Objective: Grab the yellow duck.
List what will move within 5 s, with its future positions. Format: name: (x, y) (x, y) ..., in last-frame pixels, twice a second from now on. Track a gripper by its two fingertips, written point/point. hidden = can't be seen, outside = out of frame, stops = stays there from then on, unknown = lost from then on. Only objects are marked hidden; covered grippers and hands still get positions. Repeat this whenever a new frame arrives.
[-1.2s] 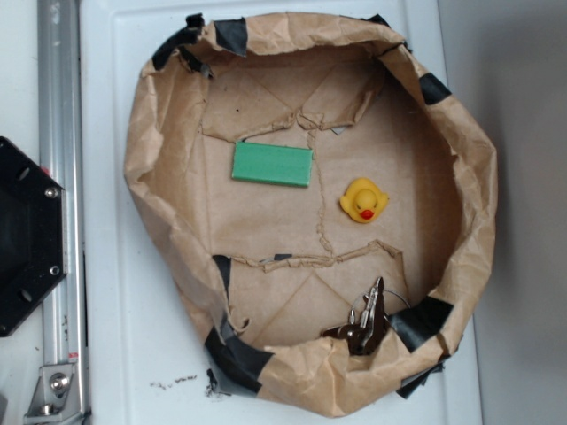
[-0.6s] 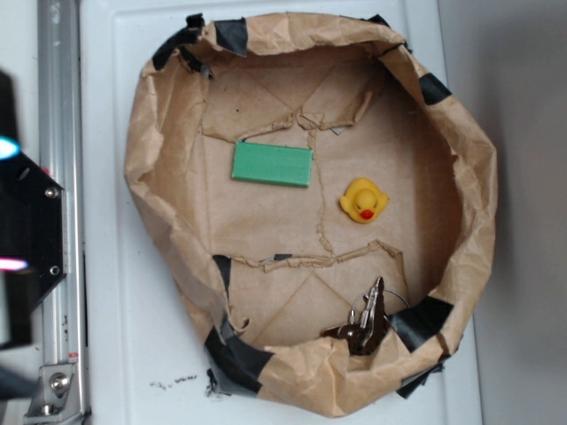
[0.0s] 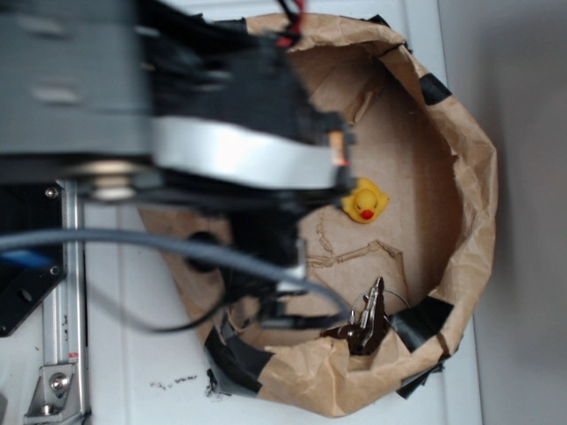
black robot gripper: (259, 232)/(259, 115) (324, 212)/(324, 115) (330, 221)/(331, 126) (345, 243)/(349, 156) (361, 260)/(369, 179) (350, 235)/(357, 162) (326, 201)/(332, 128) (328, 190)/(333, 115) (349, 212)/(352, 133) (362, 226)/(365, 149) (369, 232)/(372, 168)

